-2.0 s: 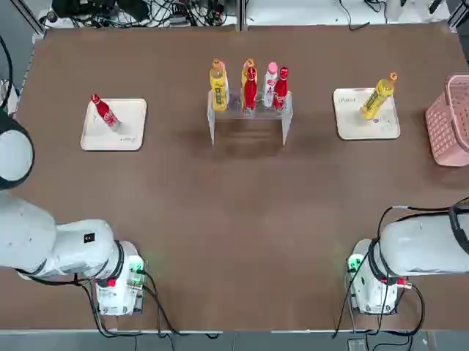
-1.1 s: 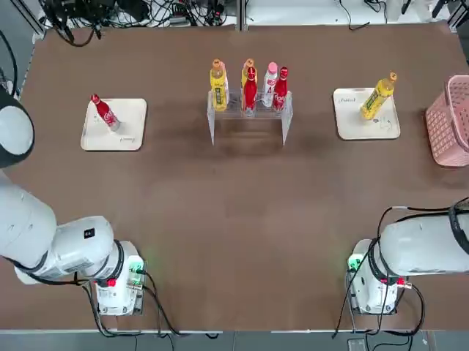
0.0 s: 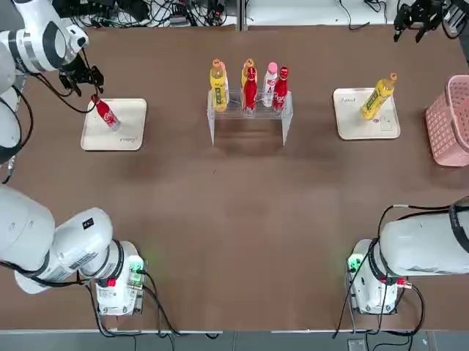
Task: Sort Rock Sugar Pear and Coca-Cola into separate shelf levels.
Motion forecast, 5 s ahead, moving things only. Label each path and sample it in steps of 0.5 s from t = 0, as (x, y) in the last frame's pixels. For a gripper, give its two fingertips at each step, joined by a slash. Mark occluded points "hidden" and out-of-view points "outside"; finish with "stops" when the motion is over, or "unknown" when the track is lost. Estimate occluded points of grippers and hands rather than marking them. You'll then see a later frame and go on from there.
red Coca-Cola bottle: (106, 114) (106, 114) (105, 112) (113, 100) (139, 77) (174, 71) (203, 78) (216, 84) (218, 88) stops
yellow pear drink bottle: (378, 98) (378, 98) (378, 98) (378, 98) (378, 98) (378, 98) (376, 98) (374, 86) (364, 58) (336, 35) (300, 37)
left gripper: (79, 96)/(102, 93) (86, 103)/(103, 99) (90, 101)/(99, 98) (98, 85)/(108, 81) (125, 53)/(138, 50) (161, 46)/(174, 43) (190, 56)/(203, 52) (204, 64)/(217, 61) (210, 70)/(222, 67) (216, 73)/(228, 70) (215, 70)/(226, 68)
right gripper: (396, 41)/(418, 42) (388, 63)/(407, 62) (385, 74)/(401, 73) (385, 77)/(400, 76) (385, 79)/(399, 79) (385, 80)/(397, 80) (385, 80)/(396, 80) (384, 65)/(394, 65) (374, 32)/(384, 33) (342, 7)/(352, 8) (305, 10)/(316, 10)

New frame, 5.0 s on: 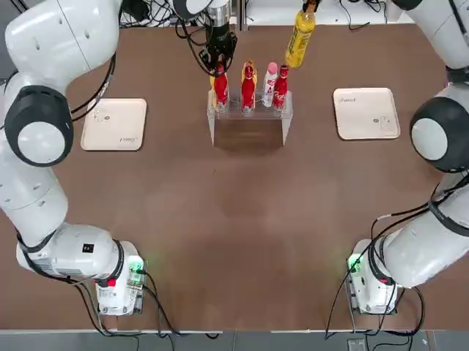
yellow pear drink bottle: (300, 37) (289, 50) (283, 61) (279, 71) (274, 80) (273, 84) stops
left gripper: (215, 70)/(226, 68) (201, 71)/(222, 62) outside outside outside (72, 29)/(100, 26) outside outside outside outside outside
right gripper: (305, 10)/(316, 10) (290, 25)/(302, 25) (284, 37)/(295, 37) (279, 48)/(290, 49) (274, 58)/(284, 59) (274, 65)/(285, 64) (275, 68)/(286, 66) (299, 53)/(313, 50) (329, 34)/(347, 30) (360, 14)/(382, 10) (384, 8)/(410, 6)

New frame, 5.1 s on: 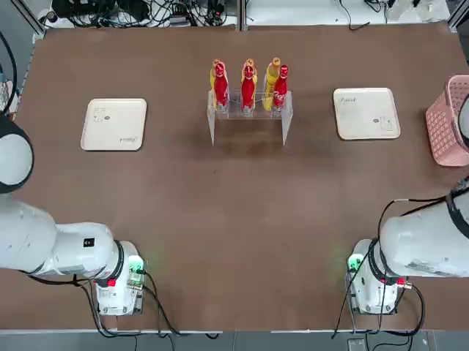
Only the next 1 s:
right gripper: (389, 7)/(415, 7) (396, 10)/(424, 13) (396, 15)/(424, 18)

